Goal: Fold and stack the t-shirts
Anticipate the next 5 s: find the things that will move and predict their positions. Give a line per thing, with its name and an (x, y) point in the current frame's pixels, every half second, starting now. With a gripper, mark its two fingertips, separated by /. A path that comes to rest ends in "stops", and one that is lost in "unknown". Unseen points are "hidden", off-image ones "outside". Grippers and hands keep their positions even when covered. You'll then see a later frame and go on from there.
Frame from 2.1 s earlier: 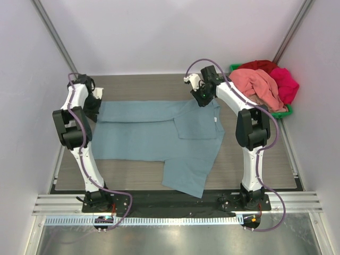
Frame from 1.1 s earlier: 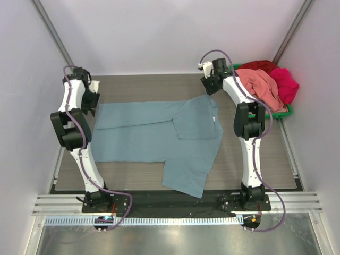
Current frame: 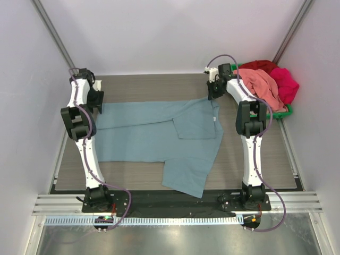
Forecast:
blue-grey t-shirt: (161, 139) (161, 138) (160, 130) (160, 121) stops
robot's left gripper: (94, 113)/(101, 113) (99, 112)/(99, 112) (99, 108)/(99, 108) (99, 97)/(99, 97) (88, 86)/(93, 86) (96, 127)/(107, 128) (95, 131)/(105, 131) (94, 135)/(104, 135) (93, 136)/(103, 135) (93, 136)/(102, 135) (89, 137)/(99, 135)
robot's right gripper: (209, 99)/(209, 99) (208, 98)/(208, 98) (208, 91)/(208, 91) (206, 83)/(210, 82) (215, 62)/(224, 57) (199, 149)/(201, 141) (195, 165)/(194, 156) (198, 171)/(196, 164) (198, 174)/(196, 168) (196, 174)/(195, 170) (195, 162)/(195, 162)

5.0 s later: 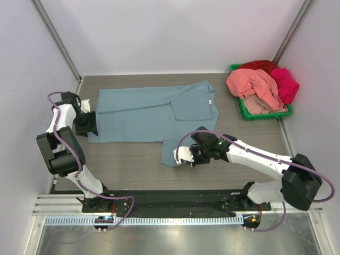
blue-grey t-shirt: (159, 120) (159, 118) (158, 117) (158, 117) (158, 116) (158, 115) (157, 109) (156, 105) (157, 104) stops
robot's left gripper: (89, 136)/(98, 134) (91, 134)/(94, 133) (88, 138)/(92, 136) (89, 142)/(93, 140) (89, 141)/(91, 141) (90, 137)/(90, 137) (88, 121)/(88, 121) (88, 110)/(88, 110) (93, 106)/(93, 106) (95, 107)/(95, 107) (93, 105)/(93, 105)
robot's right gripper: (195, 160)/(195, 160) (195, 140)/(195, 140) (193, 138)/(193, 138) (194, 137)/(194, 137) (194, 137)/(194, 137) (197, 126)/(197, 126) (200, 102)/(200, 102) (200, 87)/(200, 87) (201, 78)/(201, 78) (200, 74)/(200, 74) (200, 73)/(200, 73)

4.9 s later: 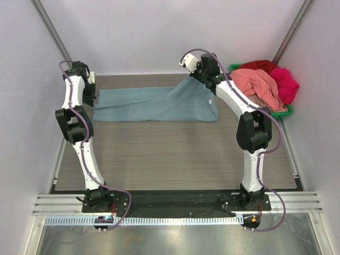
blue-grey t-shirt: (158, 103) (157, 104) (157, 104) (157, 104) (157, 104) (157, 104) (157, 104) (157, 112) (158, 125) (159, 129) (159, 129)
robot's left gripper: (93, 105)/(93, 105) (85, 108)/(96, 107) (91, 121)/(101, 120) (93, 121)/(100, 120) (93, 123)/(101, 122) (91, 116)/(99, 115) (98, 118)/(98, 118) (97, 134)/(97, 134) (97, 153)/(97, 153) (90, 145)/(98, 144) (107, 145)/(107, 145)
robot's right gripper: (201, 73)/(201, 73) (204, 77)/(211, 71) (212, 110)/(220, 106) (208, 122)/(213, 119) (209, 122)/(214, 120) (210, 121)/(214, 118) (211, 120)/(214, 118) (215, 123)/(215, 123) (220, 131)/(220, 131) (207, 95)/(211, 91) (177, 104)/(179, 101)

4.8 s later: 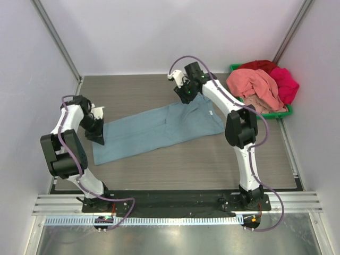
robot's left gripper: (104, 144)/(104, 144) (110, 150)/(110, 150) (111, 150)/(111, 150) (112, 151)/(112, 151) (113, 151)/(113, 151) (112, 151)/(114, 150) (111, 151)/(113, 151) (110, 151)/(113, 151) (111, 151)/(113, 151) (110, 151)/(113, 151) (101, 133)/(109, 135)
robot's right gripper: (183, 102)/(186, 99) (171, 105)/(174, 102) (169, 110)/(172, 106) (170, 108)/(170, 107) (168, 103)/(168, 103) (165, 106)/(168, 101) (166, 106)/(169, 103) (167, 108)/(168, 107) (167, 107)/(167, 107) (164, 106)/(165, 103) (161, 96)/(165, 92)

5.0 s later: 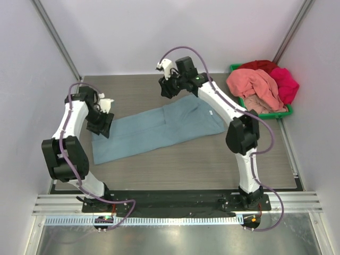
robot's left gripper: (101, 135)/(109, 137) (99, 153)/(104, 158) (102, 157)/(107, 161) (102, 160)/(102, 160) (100, 165)/(100, 165) (100, 165)/(100, 165) (100, 164)/(100, 164) (100, 164)/(100, 164) (110, 168)/(110, 168) (143, 178)/(143, 178) (158, 180)/(159, 182)
robot's right gripper: (161, 95)/(165, 90) (171, 111)/(174, 106) (175, 110)/(179, 105) (185, 101)/(190, 97) (198, 101)/(204, 98) (197, 104)/(203, 100) (201, 104)/(207, 101) (204, 107)/(204, 106) (189, 92)/(189, 91) (174, 83)/(174, 83) (169, 76)/(176, 72)

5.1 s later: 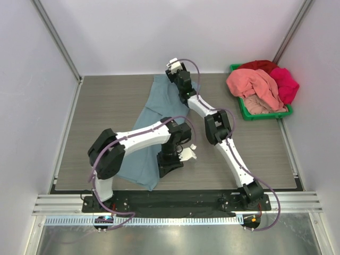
blue-grey t-shirt: (156, 132) (156, 132) (156, 132) (156, 132) (158, 131) (165, 128) (168, 126) stops
robot's left gripper: (161, 173)/(162, 177) (154, 158)/(155, 158) (152, 168)/(152, 168) (151, 173)/(151, 173) (159, 176)/(159, 176) (180, 172)/(180, 172) (183, 168)/(184, 168) (150, 133)/(159, 136) (159, 156)/(166, 155) (169, 167)/(174, 167) (174, 175)/(177, 175)
robot's right gripper: (171, 71)/(180, 67) (187, 60)/(194, 58) (189, 96)/(194, 95) (189, 98)/(194, 98) (190, 94)/(191, 94) (189, 86)/(189, 86) (188, 86)/(191, 86) (197, 78)/(208, 75) (204, 110)/(214, 107) stops

